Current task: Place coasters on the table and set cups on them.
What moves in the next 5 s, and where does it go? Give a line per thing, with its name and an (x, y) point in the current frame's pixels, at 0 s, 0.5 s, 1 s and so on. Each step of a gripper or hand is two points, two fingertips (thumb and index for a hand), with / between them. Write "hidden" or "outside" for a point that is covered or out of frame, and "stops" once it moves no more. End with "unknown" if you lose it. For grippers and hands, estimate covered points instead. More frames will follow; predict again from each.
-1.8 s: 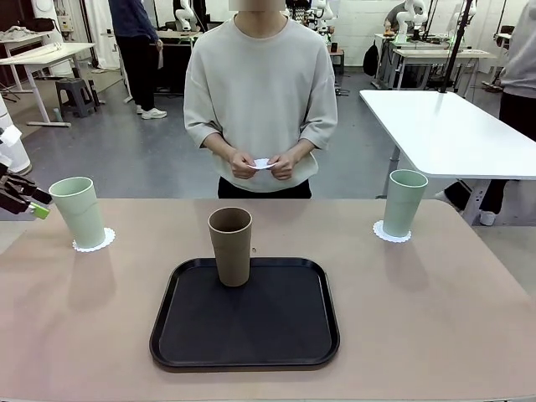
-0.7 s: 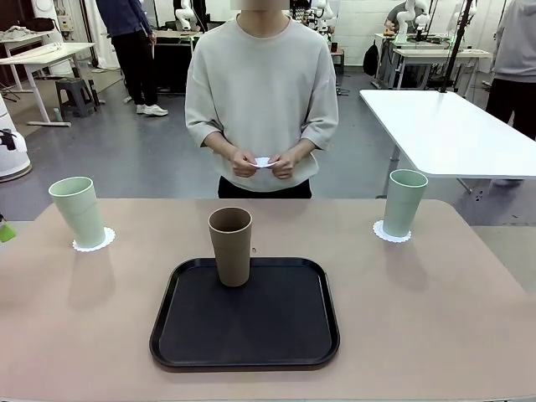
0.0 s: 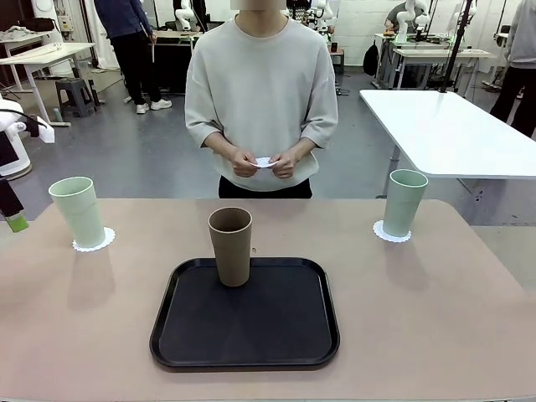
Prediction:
white paper coaster: (264, 162) (263, 162) (260, 164) (249, 174) (249, 195) (248, 218) (248, 232) stops
hand on the left: (256, 162)/(258, 168) (256, 162)/(257, 168) (251, 164)/(253, 170) (238, 173)/(241, 178) (236, 193)/(235, 199) (236, 213)/(232, 218) (237, 222)/(233, 229) (257, 184)/(256, 189) (253, 174)/(255, 183) (245, 178)/(250, 186) (246, 177)/(251, 185)
hand on the right: (271, 161)/(271, 168) (270, 161)/(271, 168) (272, 162)/(272, 168) (273, 162)/(269, 167) (274, 161)/(269, 167) (275, 161)/(270, 167) (276, 161)/(271, 168) (266, 164)/(266, 174) (244, 168)/(242, 181) (236, 172)/(233, 185) (237, 171)/(234, 185)
robot's left gripper: (21, 229)/(3, 210) (19, 231)/(1, 212) (19, 231)/(1, 212) (46, 184)/(34, 187) outside outside stops
robot's right gripper: outside outside outside outside outside outside outside outside outside outside (457, 144)/(459, 128)

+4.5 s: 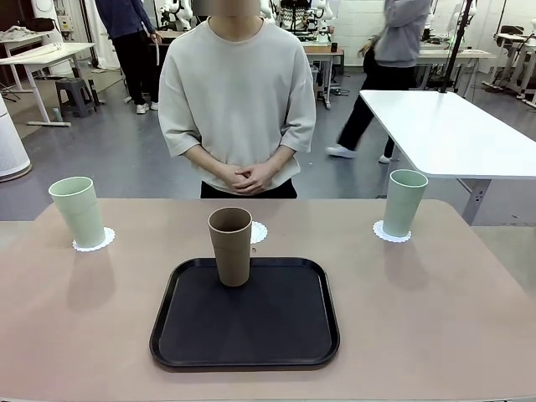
hand on the left: (245, 178)/(250, 186) (246, 177)/(251, 185) (261, 174)/(263, 184) (262, 176)/(263, 186) (263, 178)/(264, 188) stops
hand on the right: (236, 172)/(233, 185) (237, 171)/(234, 185) (249, 166)/(245, 185) (251, 168)/(249, 188) (253, 170)/(252, 190) (252, 172)/(254, 194) stops
robot's right gripper: outside (457, 144)/(459, 128) (369, 147)/(357, 155) (344, 174)/(332, 193) (346, 183)/(336, 202) (344, 181)/(334, 200) (289, 186)/(293, 214) (282, 201)/(289, 228) (281, 203)/(286, 229) (282, 202)/(287, 228) (276, 207)/(285, 234)

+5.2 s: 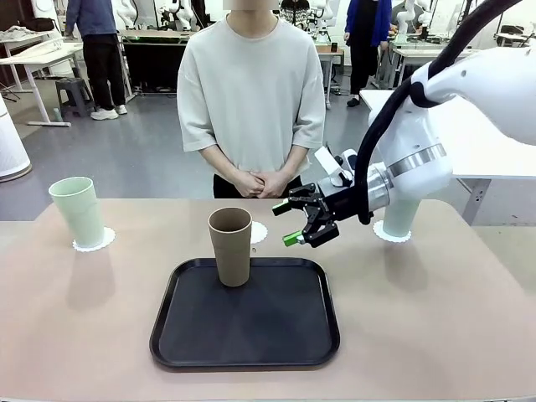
brown cup: (231, 246) (231, 246) (231, 246) (231, 246) (231, 246) (231, 246) (231, 246) (231, 244) (230, 232) (229, 220) (240, 183)
hand on the left: (264, 182)/(264, 191) (264, 183)/(263, 192) (242, 198)/(240, 208) (221, 208)/(218, 220) (216, 209)/(213, 221) stops
hand on the right: (251, 173)/(258, 196) (252, 175)/(258, 197) (274, 193)/(278, 208) (294, 205)/(296, 217) stops
robot's right gripper: (274, 213)/(284, 241) (266, 221)/(274, 247) (249, 234)/(257, 260) (244, 237)/(251, 261) (238, 241)/(245, 265) (237, 244)/(244, 267) (229, 245)/(237, 268) (220, 251)/(225, 265) (219, 249)/(227, 268) (216, 220)/(225, 242) (224, 187)/(234, 212)

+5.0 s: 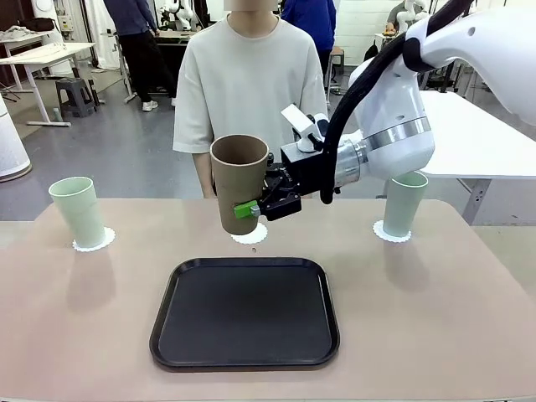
brown cup: (240, 183) (240, 184) (249, 167) (261, 146) (251, 158) (249, 165) (249, 166) (255, 173) (252, 183) (250, 188) (250, 192)
robot's right gripper: (224, 187)/(234, 212) (225, 188)/(234, 213) (239, 177)/(246, 199) (248, 148)/(253, 167) (238, 160)/(243, 177) (238, 168)/(243, 184) (238, 169)/(243, 185) (243, 176)/(250, 192) (238, 187)/(248, 202) (239, 192)/(247, 206) (239, 195)/(248, 208)

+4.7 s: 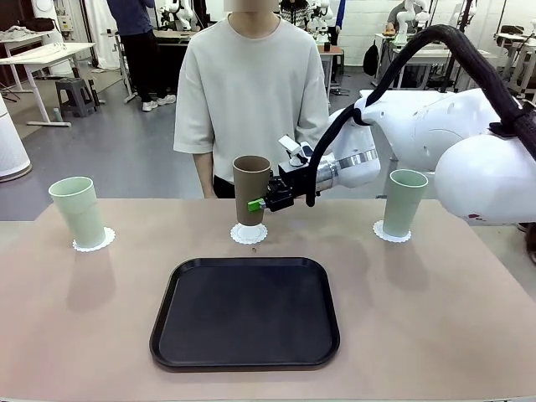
brown cup: (250, 189) (250, 194) (249, 199) (249, 201) stops
robot's right gripper: (239, 192)/(248, 206) (240, 199)/(248, 212) (239, 204)/(248, 217) (239, 203)/(247, 217) (240, 204)/(248, 217) (240, 205)/(247, 218) (239, 206)/(247, 220) (240, 204)/(249, 220) (243, 204)/(252, 219) (250, 204)/(260, 218) (257, 199)/(267, 213)

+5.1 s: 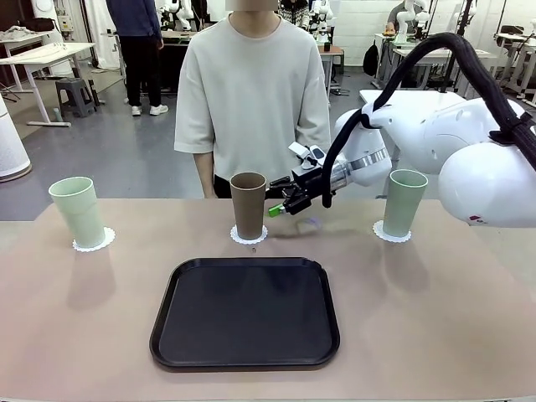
robot's right gripper: (259, 199)/(269, 213) (276, 198)/(286, 211) (289, 183)/(299, 197) (300, 183)/(304, 196) (287, 170)/(268, 180) (311, 188)/(290, 197) (311, 181)/(289, 191) (311, 183)/(290, 192) (313, 174)/(290, 181) (352, 192)/(327, 179) (420, 198)/(418, 172)

